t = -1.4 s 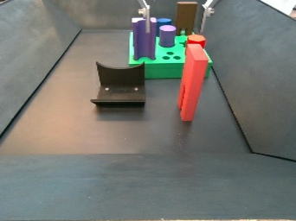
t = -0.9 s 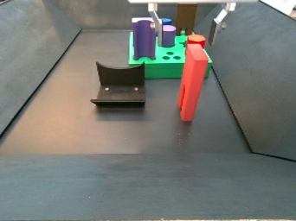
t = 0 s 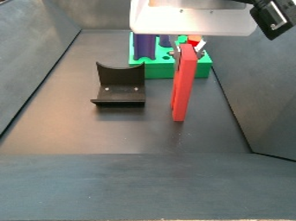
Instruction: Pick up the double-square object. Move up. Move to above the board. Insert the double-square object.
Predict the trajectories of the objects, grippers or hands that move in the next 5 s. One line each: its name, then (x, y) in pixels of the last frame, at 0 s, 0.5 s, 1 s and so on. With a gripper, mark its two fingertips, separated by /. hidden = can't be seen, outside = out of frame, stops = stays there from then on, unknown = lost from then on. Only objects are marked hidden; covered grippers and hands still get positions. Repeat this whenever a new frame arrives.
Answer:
red double-square block: (184, 82) (182, 81) (181, 75) (178, 62) (172, 47) (168, 27) (169, 5) (169, 0) hidden hidden hidden
gripper: (175, 68)/(193, 68) (172, 65)/(190, 65) (171, 66)/(189, 66) (173, 43)/(193, 44) (163, 21)/(187, 23) outside outside outside outside outside outside

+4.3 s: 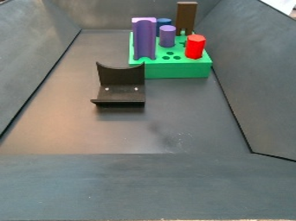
red double-square block: hidden hidden (156, 0) (152, 1) (148, 4) (147, 11) (146, 15) (146, 20) (145, 23) stops
gripper: outside outside outside outside outside outside outside outside/(147, 3) (145, 3)/(146, 6) stops

